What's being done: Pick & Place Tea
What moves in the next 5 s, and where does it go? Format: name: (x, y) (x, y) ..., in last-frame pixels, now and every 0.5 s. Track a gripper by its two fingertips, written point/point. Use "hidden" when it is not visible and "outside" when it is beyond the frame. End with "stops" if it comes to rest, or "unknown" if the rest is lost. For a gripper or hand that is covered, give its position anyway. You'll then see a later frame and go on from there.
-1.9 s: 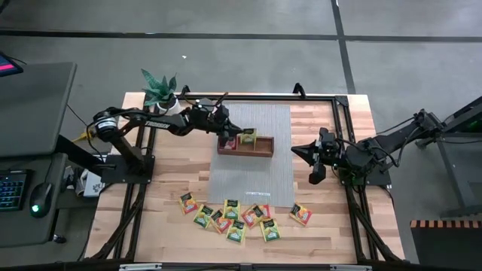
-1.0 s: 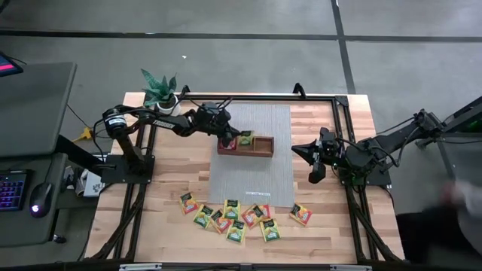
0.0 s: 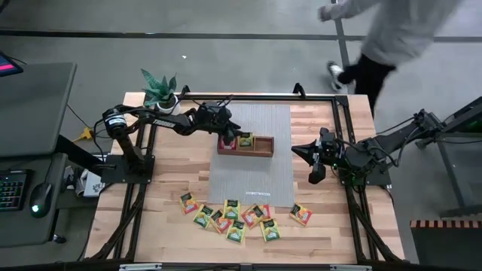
robot's left gripper: (241, 128)/(243, 133) (243, 128)/(245, 133) (235, 132)/(238, 137) (225, 160)/(228, 165) (217, 181)/(220, 185) (217, 192)/(221, 196) (222, 197)/(226, 202) (221, 200)/(224, 205) stops
robot's right gripper: (292, 149)/(292, 148) (291, 151)/(291, 151) (286, 155)/(286, 154) (262, 168)/(262, 168) (247, 185)/(247, 185) (238, 202)/(238, 202) (239, 214)/(239, 214) (236, 214)/(236, 214) (231, 217)/(231, 217) (236, 218)/(236, 218) (237, 221)/(237, 221)

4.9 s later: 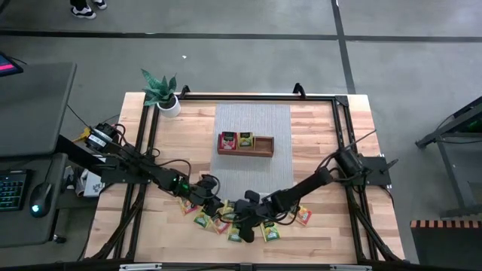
green tea packet: (230, 210) (229, 212) (229, 212) (229, 212) (229, 212) (230, 213) (230, 213) (231, 204) (237, 182) (245, 152) (247, 137)
robot's left gripper: (220, 201)/(224, 206) (219, 204)/(224, 206) (217, 204)/(223, 205) (224, 207)/(229, 208) (225, 206)/(231, 207) (227, 206)/(227, 206) (227, 206)/(227, 206) (230, 201)/(230, 201) (233, 177)/(233, 177) (241, 149)/(241, 149) (242, 130)/(242, 130)
robot's right gripper: (237, 221)/(237, 221) (236, 221)/(236, 221) (235, 220)/(235, 220) (233, 219)/(233, 219) (234, 221)/(234, 221) (234, 223)/(234, 223) (235, 224)/(235, 224) (238, 216)/(238, 216) (266, 191)/(266, 191) (287, 179)/(287, 179) (297, 173)/(297, 173)

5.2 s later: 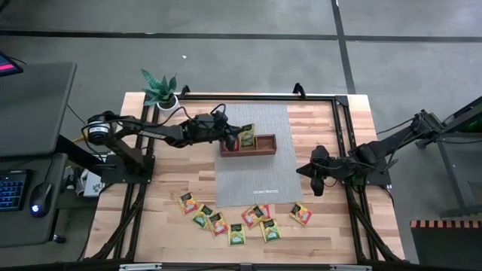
robot's left gripper: (244, 130)/(244, 130) (247, 133)/(247, 133) (244, 133)/(244, 133) (244, 133)/(245, 134) (248, 134)/(250, 138) (248, 166)/(248, 166) (239, 198)/(239, 198) (243, 219)/(243, 219) (258, 237)/(258, 237) (261, 231)/(261, 231) (259, 229)/(265, 231)
robot's right gripper: (296, 172)/(296, 172) (297, 172)/(297, 172) (297, 172)/(297, 172) (297, 172)/(297, 172) (297, 174)/(297, 174) (295, 175)/(295, 175) (281, 200)/(281, 200) (275, 231)/(275, 231) (281, 237)/(281, 237) (281, 239)/(281, 239) (279, 240)/(279, 240)

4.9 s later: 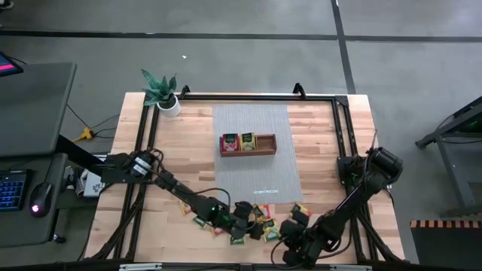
green tea packet: (270, 230) (270, 230) (272, 231) (272, 231) (271, 230) (272, 229) (272, 223) (272, 216) (272, 209) (265, 171) (261, 144)
robot's left gripper: (259, 230)/(264, 232) (259, 228)/(266, 229) (258, 227)/(265, 229) (261, 226)/(268, 226) (264, 224)/(270, 224) (266, 224)/(267, 224) (265, 224)/(265, 224) (268, 224)/(268, 224) (272, 214)/(272, 214) (260, 168)/(260, 168) (259, 141)/(259, 141)
robot's right gripper: (280, 240)/(280, 240) (275, 237)/(275, 237) (278, 237)/(278, 237) (277, 236)/(277, 236) (276, 236)/(276, 236) (276, 236)/(276, 236) (276, 238)/(276, 238) (281, 229)/(281, 229) (298, 219)/(298, 219) (297, 211)/(297, 211) (288, 195)/(288, 195)

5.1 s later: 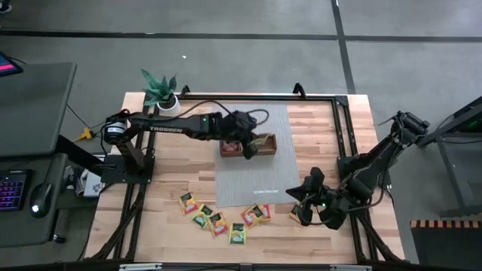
green tea packet: (261, 140) (253, 135) (249, 140) stops
robot's left gripper: (258, 137)/(258, 137) (250, 132)/(250, 132) (245, 135)/(245, 135) (246, 138)/(246, 138) (245, 136)/(246, 137) (247, 128)/(252, 133) (240, 147)/(241, 149) (246, 193)/(246, 193) (248, 212)/(248, 212) (244, 212)/(244, 212) (244, 213)/(244, 213)
robot's right gripper: (287, 191)/(287, 191) (283, 185)/(283, 185) (282, 184)/(282, 184) (282, 184)/(282, 184) (282, 184)/(282, 184) (282, 187)/(282, 187) (284, 191)/(284, 191) (279, 200)/(279, 200) (276, 197)/(276, 197) (271, 194)/(271, 194) (267, 195)/(267, 195)

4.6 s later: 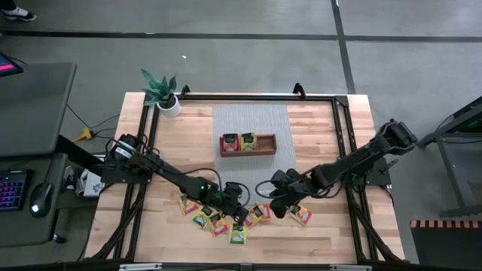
orange tea packet: (253, 215) (253, 215) (253, 215) (253, 215) (254, 216) (254, 216) (253, 216) (253, 216) (252, 218) (260, 206) (278, 165)
robot's left gripper: (244, 212)/(244, 212) (246, 212)/(246, 212) (248, 214)/(248, 214) (246, 219)/(246, 219) (245, 217)/(245, 217) (245, 216)/(245, 216) (246, 216)/(246, 216) (246, 216)/(246, 216) (239, 211)/(241, 214) (226, 198)/(229, 204) (224, 189)/(228, 195)
robot's right gripper: (270, 196)/(270, 196) (267, 195)/(267, 195) (271, 195)/(271, 195) (270, 205)/(270, 205) (267, 213)/(268, 208) (262, 223)/(265, 214) (259, 224)/(261, 218) (260, 221)/(260, 221) (259, 219)/(259, 219) (266, 208)/(266, 208) (287, 165)/(287, 165)

